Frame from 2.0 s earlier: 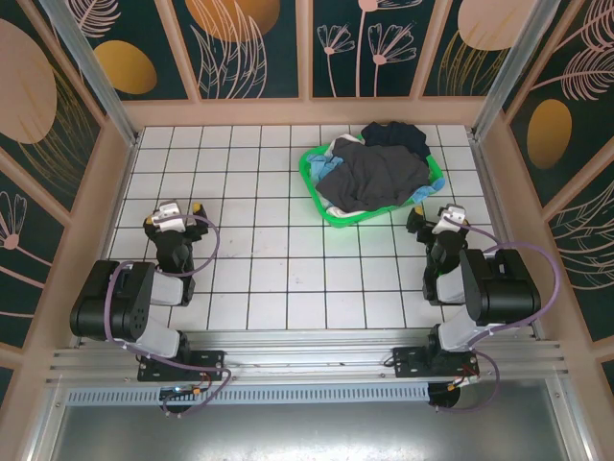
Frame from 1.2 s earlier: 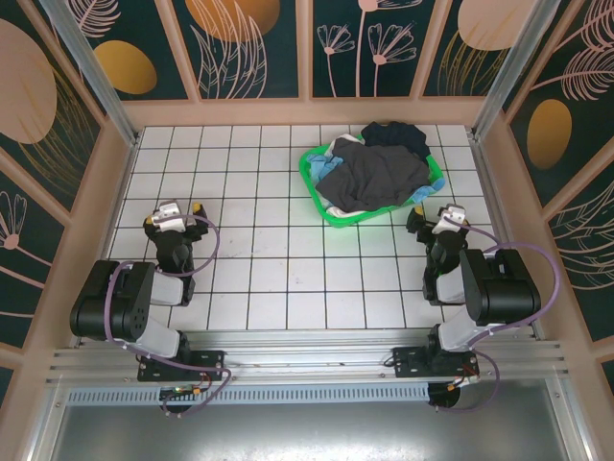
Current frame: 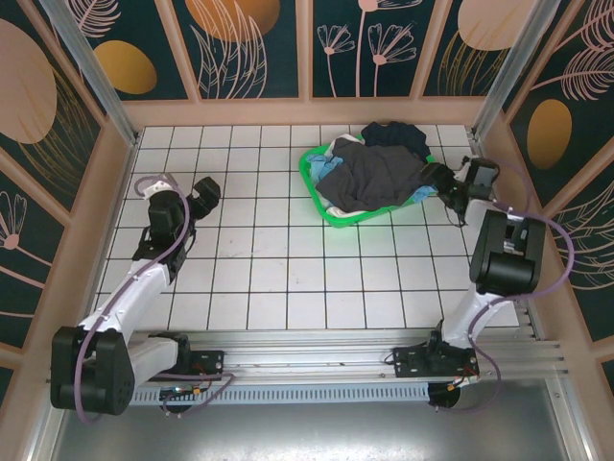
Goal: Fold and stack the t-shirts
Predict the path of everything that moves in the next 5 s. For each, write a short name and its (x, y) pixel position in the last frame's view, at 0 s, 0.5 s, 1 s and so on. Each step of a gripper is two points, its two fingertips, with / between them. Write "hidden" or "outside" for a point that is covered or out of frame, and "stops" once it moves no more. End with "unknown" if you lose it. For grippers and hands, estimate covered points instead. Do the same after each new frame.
green laundry basket with clothes: (370, 177) (318, 171) (288, 174) (271, 176) (246, 171) (159, 164) (152, 164) stops
dark gray t-shirt: (372, 176) (318, 169) (294, 170) (280, 171) (254, 165) (166, 157) (160, 157) (159, 157) (159, 158) (159, 158) (159, 152)
left gripper: (173, 187)/(208, 180) (189, 177)/(223, 174) (238, 188)/(261, 198) (273, 197)/(287, 215) (262, 194)/(268, 202) (205, 168)/(210, 172) (198, 154)/(204, 158) (175, 130)/(196, 140) (165, 121)/(183, 125) (147, 115)/(179, 114) (169, 117)/(176, 118)
right gripper: (425, 170)/(443, 167) (373, 171)/(383, 166) (363, 165)/(371, 160) (358, 176)/(364, 169) (355, 199)/(362, 193) (356, 196)/(363, 190) (358, 194)/(365, 188) (358, 192)/(365, 186) (361, 189)/(368, 182) stops

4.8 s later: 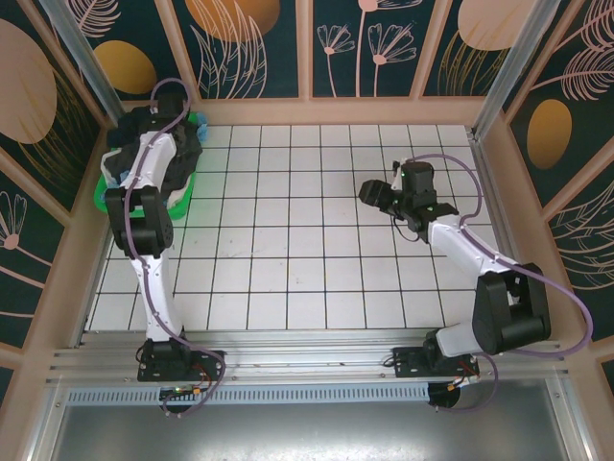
dark gray t-shirt: (159, 158) (159, 141) (252, 155) (320, 196) (324, 214) (324, 214) (348, 212) (380, 224) (391, 227) (383, 227) (379, 227)
left gripper: (174, 129)/(181, 130) (159, 93)/(166, 95) (236, 64)/(239, 70) (245, 113)/(261, 118) (250, 179)/(271, 191) (268, 199)/(277, 208) (270, 153)/(275, 159) (312, 182)/(326, 201) (351, 207)/(357, 228) (311, 206)/(313, 215) (297, 212)/(299, 218)
right gripper: (363, 189)/(369, 182) (367, 189)/(373, 182) (370, 183)/(376, 177) (373, 192)/(391, 187) (366, 225)/(390, 208) (359, 228)/(369, 218) (368, 173)/(374, 168) (388, 175)/(396, 171) (405, 208)/(422, 194) (390, 230)/(406, 210) (378, 229)/(392, 210)

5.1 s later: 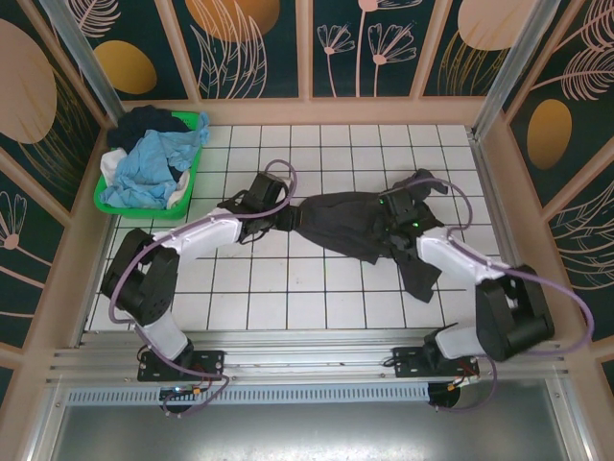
dark gray t-shirt: (379, 227) (378, 227) (378, 227) (378, 227) (375, 225) (367, 220) (363, 217) (363, 217) (360, 216) (347, 209) (312, 167)
left gripper: (296, 214)/(298, 220) (280, 219)/(283, 225) (269, 223)/(272, 230) (268, 230)/(271, 237) (266, 231)/(272, 238) (251, 227)/(266, 235) (276, 223)/(294, 239) (365, 231)/(374, 254) (339, 239)/(342, 245) (267, 219)/(269, 225) (182, 137)/(185, 142)
right gripper: (376, 228)/(390, 209) (339, 209)/(351, 194) (326, 207)/(337, 193) (373, 247)/(380, 230) (356, 228)/(361, 221) (315, 188)/(320, 182) (316, 179)/(331, 162) (402, 261)/(420, 245) (411, 259)/(416, 253) (412, 249)/(418, 243) (446, 157)/(450, 152)

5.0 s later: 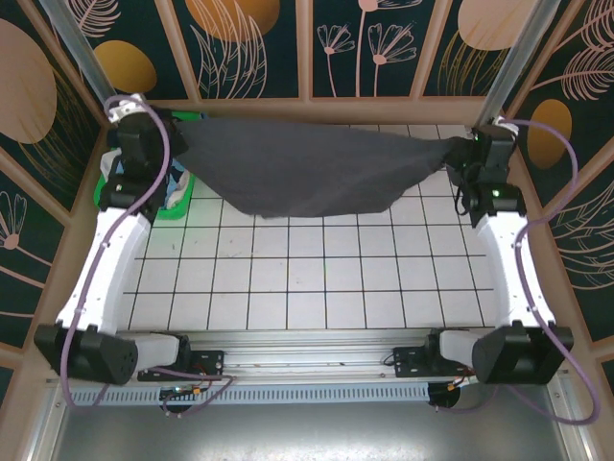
dark gray t-shirt: (310, 164) (317, 222) (313, 222) (302, 219) (294, 217) (355, 230) (363, 231) (369, 228) (342, 197) (342, 198) (349, 208)
left gripper: (177, 131)/(179, 136) (198, 228)/(201, 233) (190, 209)/(219, 210) (185, 198)/(216, 198) (174, 183)/(207, 181) (202, 186)/(230, 191) (291, 196)/(304, 214) (316, 210)/(319, 218) (261, 175)/(264, 182) (232, 179)/(243, 188) (274, 201)/(287, 217)
right gripper: (448, 150)/(453, 145) (432, 241)/(436, 236) (389, 211)/(406, 197) (290, 202)/(301, 189) (273, 203)/(279, 195) (377, 220)/(393, 204) (340, 274)/(351, 252) (366, 261)/(371, 252) (383, 202)/(388, 196) (397, 201)/(408, 190) (412, 221)/(430, 207)

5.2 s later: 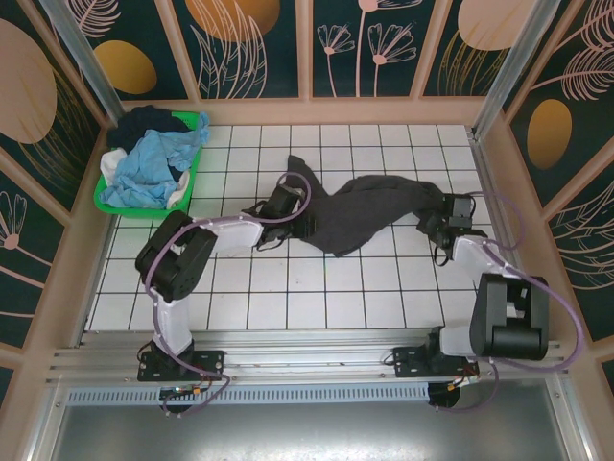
dark gray t-shirt: (347, 208) (348, 206) (336, 191) (332, 206) (328, 203) (328, 181) (322, 175) (305, 210) (305, 210) (305, 206) (305, 201)
left gripper: (303, 207)/(314, 227) (283, 201)/(286, 206) (239, 175)/(243, 181) (244, 201)/(260, 217) (287, 209)/(291, 220) (271, 167)/(274, 173) (244, 152)/(251, 164) (239, 216)/(254, 235) (242, 230)/(253, 246) (246, 229)/(252, 241) (249, 227)/(254, 236)
right gripper: (419, 224)/(439, 208) (432, 207)/(439, 202) (453, 183)/(460, 178) (436, 220)/(453, 206) (434, 212)/(447, 202) (415, 192)/(427, 184) (404, 197)/(428, 186) (406, 228)/(429, 219) (414, 225)/(432, 215) (411, 226)/(423, 216) (406, 226)/(414, 219)

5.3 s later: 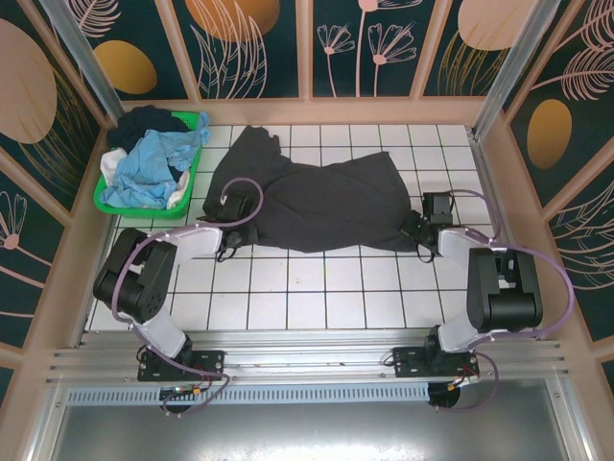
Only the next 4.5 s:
left gripper: (251, 226)/(254, 232) (272, 158)/(276, 165) (257, 189)/(268, 205) (248, 195)/(252, 202) (241, 187)/(245, 194) (245, 203)/(248, 210) (245, 204)/(248, 211) (237, 188)/(246, 201) (236, 187)/(246, 201) (240, 198)/(248, 210)
right gripper: (404, 226)/(410, 220) (409, 204)/(415, 198) (407, 211)/(413, 205) (408, 217)/(413, 211) (412, 212)/(417, 206) (409, 218)/(415, 212) stops

